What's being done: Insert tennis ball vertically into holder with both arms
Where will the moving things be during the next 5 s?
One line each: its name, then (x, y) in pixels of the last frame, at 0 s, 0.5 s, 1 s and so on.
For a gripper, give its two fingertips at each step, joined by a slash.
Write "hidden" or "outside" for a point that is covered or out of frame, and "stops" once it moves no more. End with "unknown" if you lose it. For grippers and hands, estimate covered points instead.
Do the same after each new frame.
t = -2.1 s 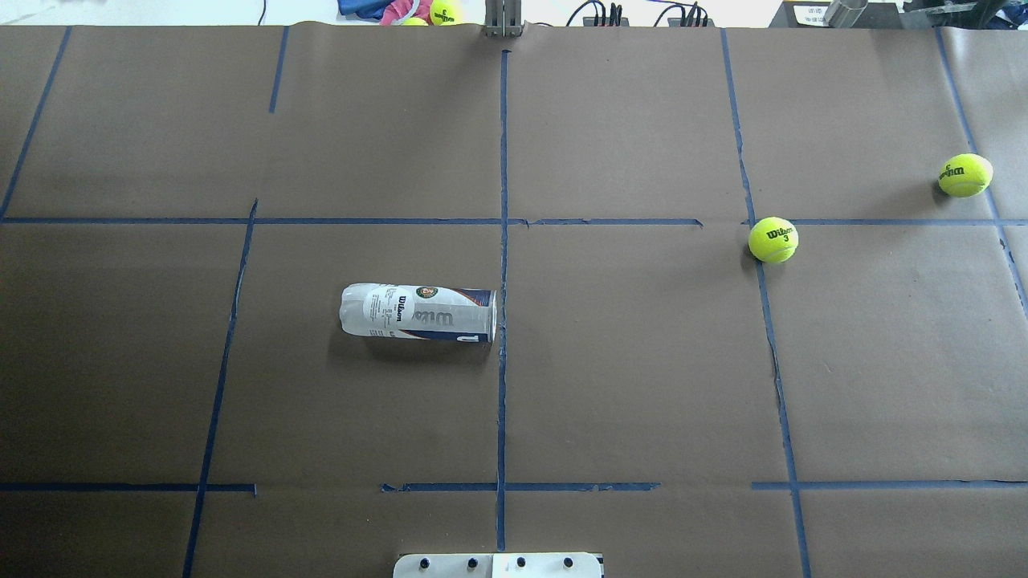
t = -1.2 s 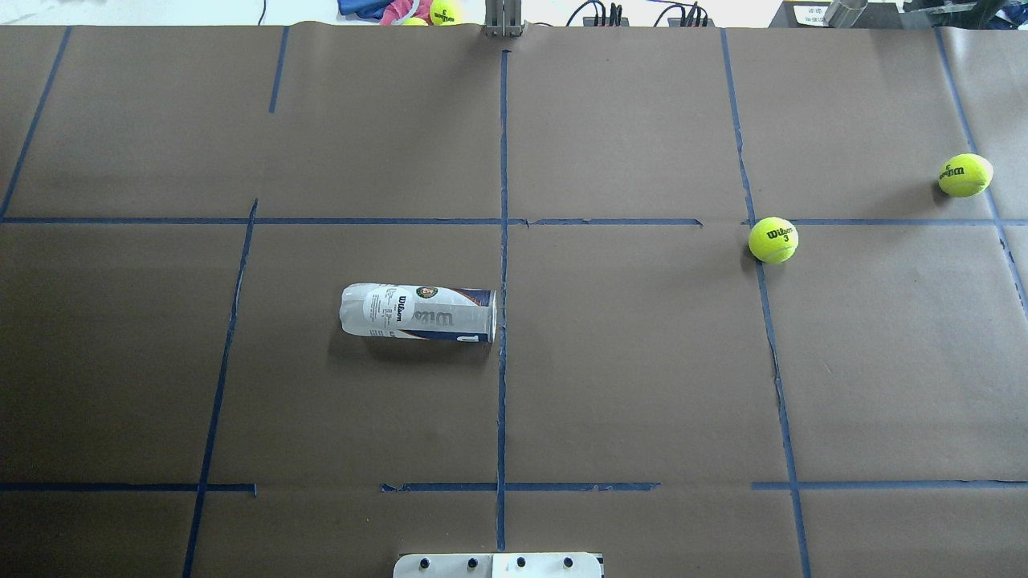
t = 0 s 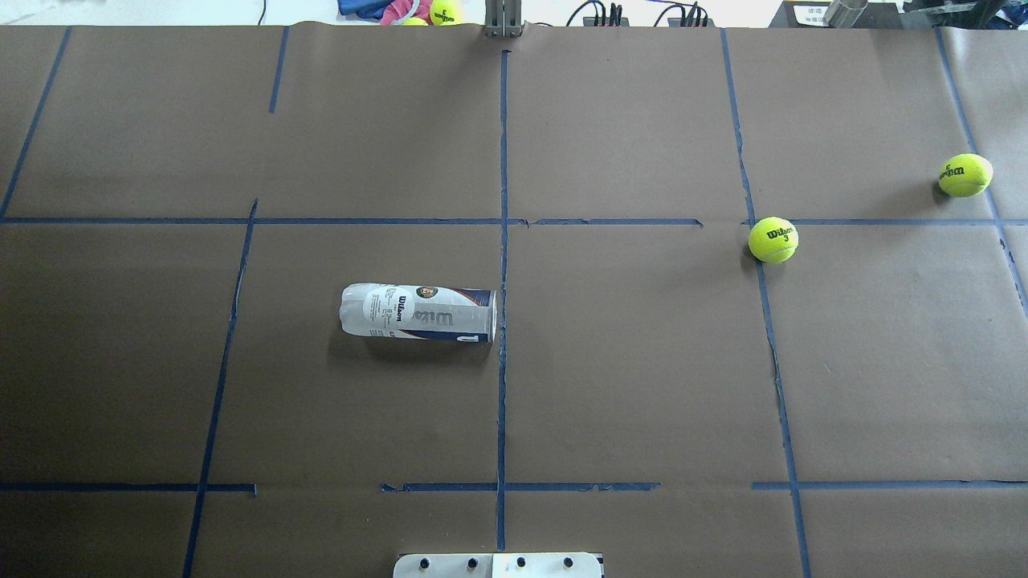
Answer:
robot's left gripper: outside outside outside (73, 168)/(118, 202) (267, 194)/(303, 245) (402, 218)/(425, 277) (434, 240)/(440, 303) (457, 276)/(454, 339) (472, 287)/(468, 348) stops

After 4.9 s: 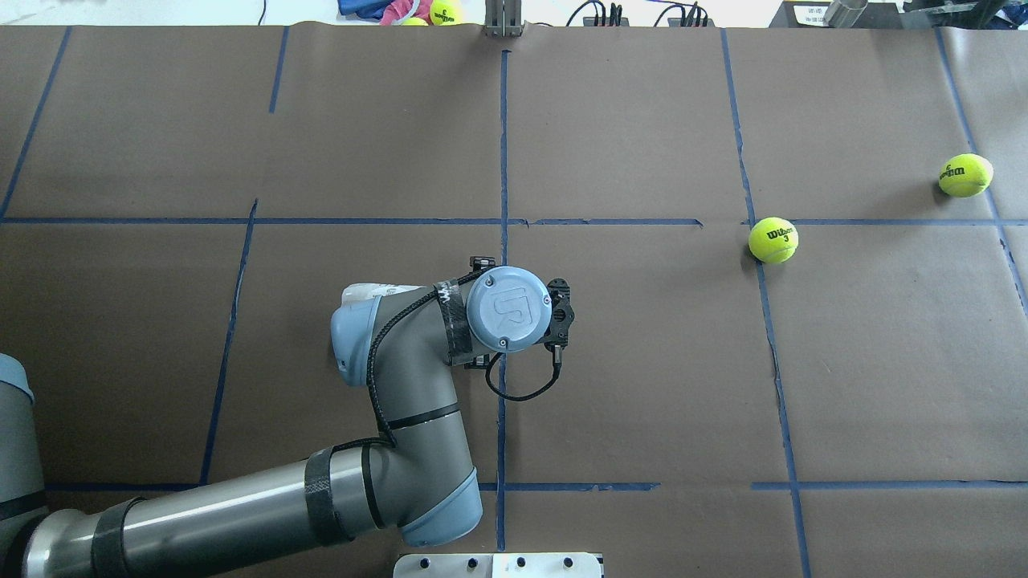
clear tennis ball can: (419, 313) (420, 312) (421, 312) (431, 304) hidden (525, 222) (530, 176) (512, 200) (506, 221) (502, 232) (501, 235)
robot's left gripper: (474, 286)/(470, 344) (470, 286)/(466, 344) (468, 285)/(464, 338) (477, 279)/(474, 327) (509, 213)/(521, 265) (540, 150)/(577, 197) (518, 125)/(569, 159) (494, 154)/(545, 183) (489, 184)/(537, 212) (486, 193)/(533, 221) (483, 196)/(530, 225)
robot's right gripper: outside outside outside outside outside outside outside (961, 184)/(1004, 172) (880, 194)/(938, 178) (814, 217)/(877, 207) (772, 231)/(832, 222)

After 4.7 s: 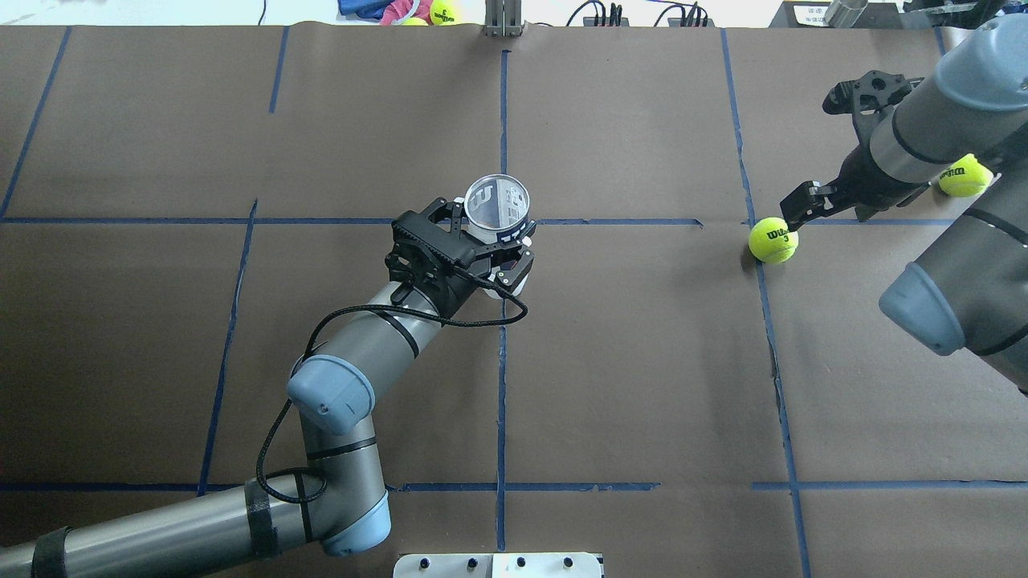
yellow tennis ball: (773, 241) (773, 241) (773, 241) (773, 241) (773, 241) (773, 241) (766, 232) (723, 206) (632, 177) (548, 172) (510, 190)
robot's right gripper: (791, 225)/(855, 216) (768, 230)/(826, 220) (762, 228)/(818, 217) (754, 246)/(808, 234) (747, 256)/(800, 243) (742, 247)/(794, 234) (746, 242)/(784, 233) (703, 204)/(743, 199) (605, 163)/(649, 176) (515, 157)/(562, 181) (483, 173)/(531, 196)

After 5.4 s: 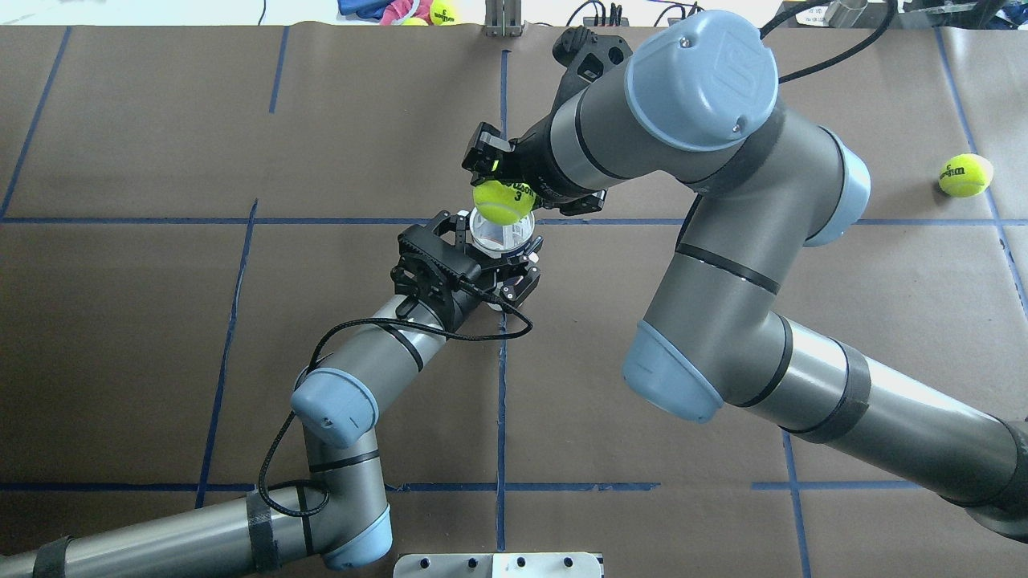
yellow tennis ball: (504, 194) (511, 277) (511, 285) stops
yellow tennis ball: (965, 175) (965, 175) (965, 175) hidden hidden (965, 175) (965, 175) (966, 175) (969, 175) (878, 160) (787, 144)
robot's right gripper: (478, 178)/(527, 200) (468, 178)/(534, 207) (488, 171)/(553, 198) (655, 135)/(716, 150) (820, 121)/(878, 122) (923, 134)/(982, 132) (942, 162)/(1001, 154) (937, 180)/(995, 169) (941, 183)/(993, 172) (913, 152)/(955, 146) (801, 115)/(844, 123)

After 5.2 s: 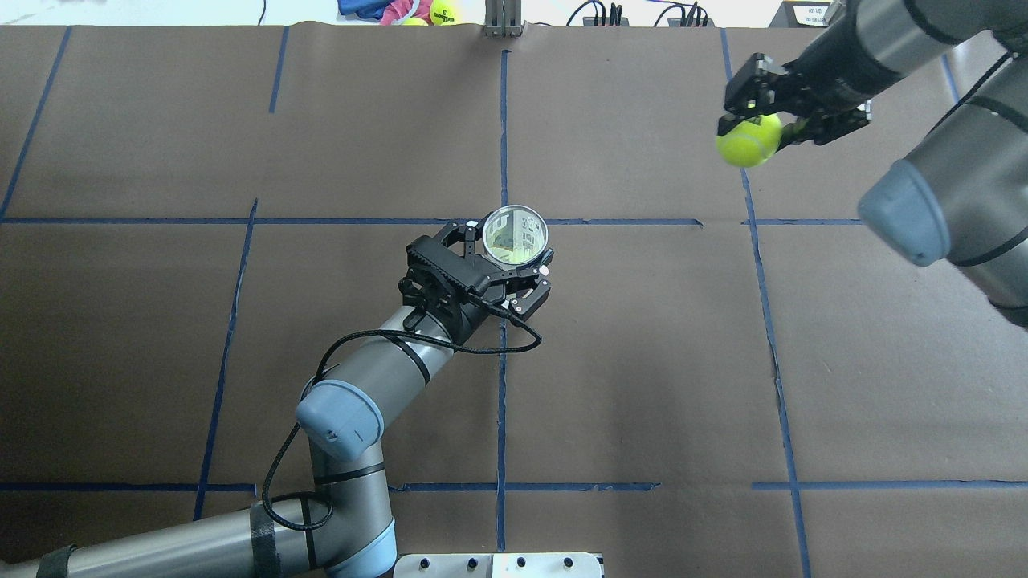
yellow tennis ball: (748, 138) (652, 165) (555, 192) (514, 228) (514, 262) stops
robot's left gripper: (497, 218)/(549, 251) (497, 218)/(549, 252) (497, 219)/(549, 252) (496, 219)/(549, 252) (496, 219)/(548, 252) (498, 211)/(556, 247) (502, 182)/(567, 220) (450, 125)/(518, 161) (344, 80)/(406, 105) (184, 97)/(243, 113) outside/(57, 131)
robot's right gripper: (715, 132)/(759, 148) (531, 182)/(579, 206) (490, 192)/(539, 216) (484, 193)/(536, 219) (484, 193)/(540, 221) (508, 154)/(568, 187) (604, 91)/(669, 130) (741, 92)/(805, 123) (850, 95)/(913, 119) (935, 108)/(998, 123) outside

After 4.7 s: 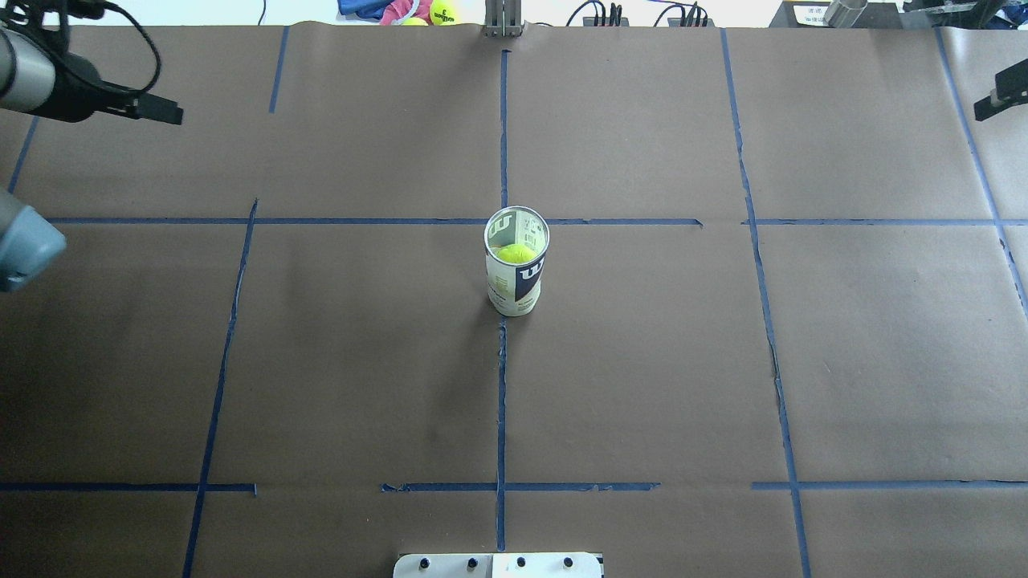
robot's left gripper: (115, 106)/(175, 120) outside outside outside outside outside outside outside outside outside outside
robot's right gripper: (977, 115)/outside outside outside outside outside outside outside outside outside outside outside

